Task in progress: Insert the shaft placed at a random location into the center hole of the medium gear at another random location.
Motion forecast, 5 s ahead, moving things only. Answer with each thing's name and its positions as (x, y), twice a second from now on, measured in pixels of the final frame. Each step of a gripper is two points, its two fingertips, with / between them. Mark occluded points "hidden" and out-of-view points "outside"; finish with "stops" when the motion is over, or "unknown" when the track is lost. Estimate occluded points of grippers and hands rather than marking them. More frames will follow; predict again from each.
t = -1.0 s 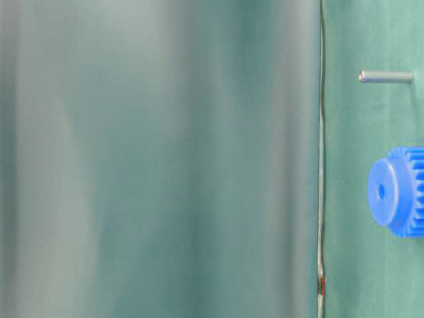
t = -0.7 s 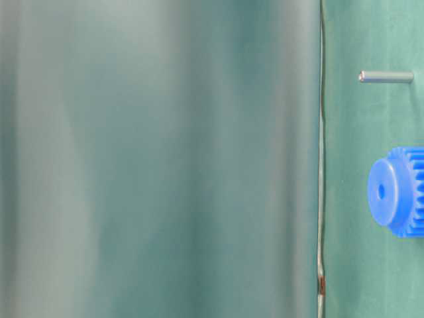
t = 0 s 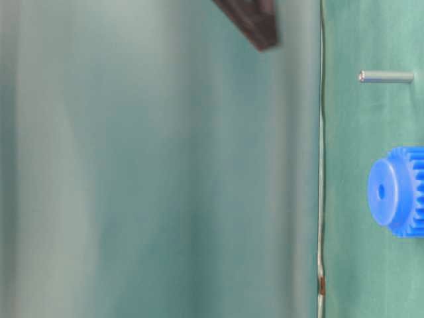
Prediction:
silver metal shaft: (386, 77) (386, 77) (386, 77) (362, 78) (338, 80) (325, 80) (319, 86) (323, 124) (327, 161) (332, 191) (355, 191)
black robot gripper: (270, 48)/(260, 45) (358, 84)/(339, 79) (368, 90)/(354, 85) (344, 91)/(333, 87) (319, 92)/(312, 89) (306, 92)/(300, 90) (300, 101)/(294, 98) (303, 139)/(298, 135) (307, 176)/(302, 172) (311, 207)/(306, 202) (333, 209)/(328, 205)

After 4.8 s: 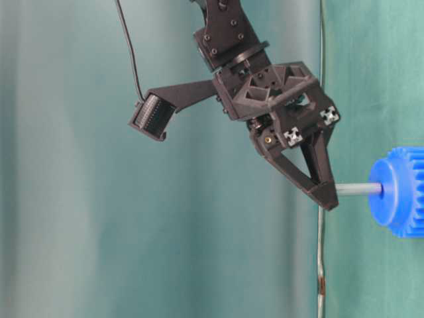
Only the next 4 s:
silver metal shaft: (354, 189) (355, 192) (341, 195) (357, 193) (380, 192) (396, 192) stops
black robot gripper: (333, 207)/(327, 202) (333, 213)/(328, 208) (319, 213)/(313, 208) (335, 211)/(329, 206) (359, 210)/(353, 205) (374, 210)/(369, 205) (376, 209)/(371, 205) (386, 215)/(362, 202) (333, 205)/(316, 194)

